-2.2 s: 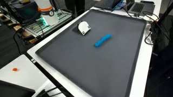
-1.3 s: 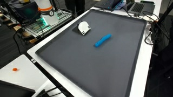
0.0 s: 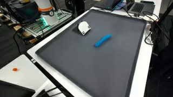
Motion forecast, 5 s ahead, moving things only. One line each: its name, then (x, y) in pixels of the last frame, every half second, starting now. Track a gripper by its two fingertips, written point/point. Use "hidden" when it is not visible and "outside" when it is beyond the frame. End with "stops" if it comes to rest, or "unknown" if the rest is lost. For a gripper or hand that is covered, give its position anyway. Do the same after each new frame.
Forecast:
gripper: (73, 7)/(84, 6) (75, 11)/(85, 10) (78, 17)/(87, 18) (78, 21)/(87, 22) (80, 24)/(89, 24) (81, 24)/(90, 25) (83, 25)/(92, 26) (84, 27)/(93, 28) (86, 29)/(92, 30) (88, 30)/(90, 30) (88, 30)/(89, 30)

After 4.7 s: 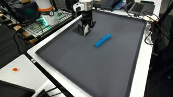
white dough scraper: (87, 29) (87, 28) (93, 23) (99, 18) (104, 15) (105, 16) (106, 16) (109, 21) (112, 27) (114, 31) (114, 34)
gripper: (88, 30)/(89, 30) (88, 30)/(89, 30) (91, 24)/(92, 24) (98, 19)/(99, 18) (103, 17)/(104, 17) (104, 18)/(105, 18) (104, 19)/(105, 18) (107, 24)/(108, 24) (110, 30)/(111, 30) (112, 34)/(113, 33) (112, 36)/(113, 35)

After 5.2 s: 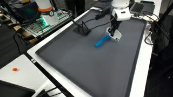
white dough scraper: (114, 34) (113, 34) (112, 34) (110, 34) (108, 33) (106, 32) (106, 30) (106, 28) (108, 28) (106, 31) (106, 32)
gripper: (112, 36)/(112, 35) (111, 36)/(112, 36) (110, 36)/(111, 35) (109, 36)/(110, 35) (107, 35)/(108, 35) (104, 33)/(105, 33) (104, 32)/(104, 31) (105, 30)/(106, 29) (107, 30)/(108, 29) (105, 33)/(106, 33) (105, 34)/(106, 34)

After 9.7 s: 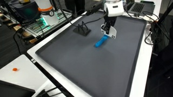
white dough scraper: (109, 32) (107, 33) (105, 35) (104, 36) (104, 37) (103, 36) (103, 36) (103, 35) (103, 34) (103, 34) (102, 35)
gripper: (107, 34)/(108, 33) (105, 36)/(106, 35) (104, 38)/(104, 37) (103, 38)/(103, 38) (102, 39)/(103, 38) (102, 39)/(103, 38) (102, 38)/(102, 37) (101, 37)/(102, 36) (102, 36)/(102, 36) (103, 36)/(103, 35) (101, 38)/(102, 37)

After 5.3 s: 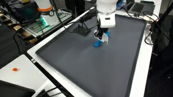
white dough scraper: (101, 37) (101, 38) (101, 39) (101, 40) (100, 39) (99, 38) (99, 37) (99, 33) (100, 29) (97, 27) (92, 28)
gripper: (100, 39)/(101, 38) (99, 41)/(100, 40) (100, 42)/(100, 41) (100, 42)/(100, 41) (99, 41)/(100, 40) (98, 40)/(99, 39) (97, 39)/(98, 38) (97, 36)/(98, 35) (99, 30)/(100, 30) (96, 28)/(97, 27) (92, 29)/(93, 28)

